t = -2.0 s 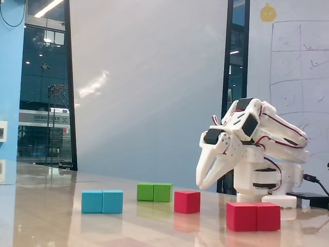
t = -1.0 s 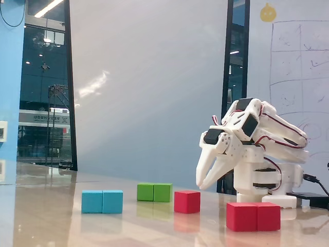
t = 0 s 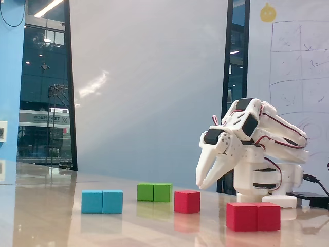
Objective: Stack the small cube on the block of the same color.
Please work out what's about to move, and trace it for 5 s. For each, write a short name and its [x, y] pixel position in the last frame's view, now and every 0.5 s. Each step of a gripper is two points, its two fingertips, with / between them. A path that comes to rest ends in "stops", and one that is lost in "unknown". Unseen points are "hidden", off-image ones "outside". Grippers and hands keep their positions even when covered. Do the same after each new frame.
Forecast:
gripper: [201, 188]/[201, 188] [201, 188]/[201, 188] [201, 188]/[201, 188] [201, 188]/[201, 188] [191, 158]/[191, 158] [178, 167]/[178, 167] [192, 183]/[192, 183] [195, 184]/[192, 184] [198, 187]/[171, 190] [201, 191]/[173, 197] [202, 200]/[174, 209]

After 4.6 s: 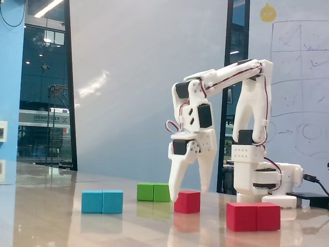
small red cube: [187, 202] [189, 201] [190, 200] [191, 200] [177, 185] [182, 160] [222, 149] [259, 167] [259, 183] [253, 186] [248, 189]
gripper: [203, 194]/[175, 202] [202, 200]/[174, 209] [202, 201]/[184, 207] [202, 202]/[189, 206] [192, 196]/[179, 199] [177, 155]/[164, 152] [235, 151]/[230, 148] [267, 177]/[269, 180] [267, 187]/[269, 190] [256, 191]/[256, 195] [255, 191]/[254, 195]

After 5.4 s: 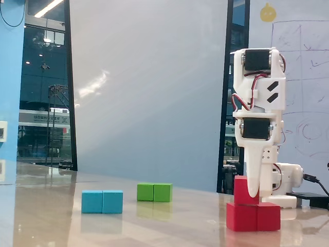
gripper: [255, 192]/[254, 195] [255, 192]/[254, 196] [242, 192]/[239, 196] [214, 190]/[204, 193] [160, 190]/[141, 191] [174, 187]/[156, 186] [184, 194]/[184, 194] [195, 197]/[195, 197] [202, 192]/[202, 192] [201, 187]/[201, 187] [201, 188]/[201, 188]

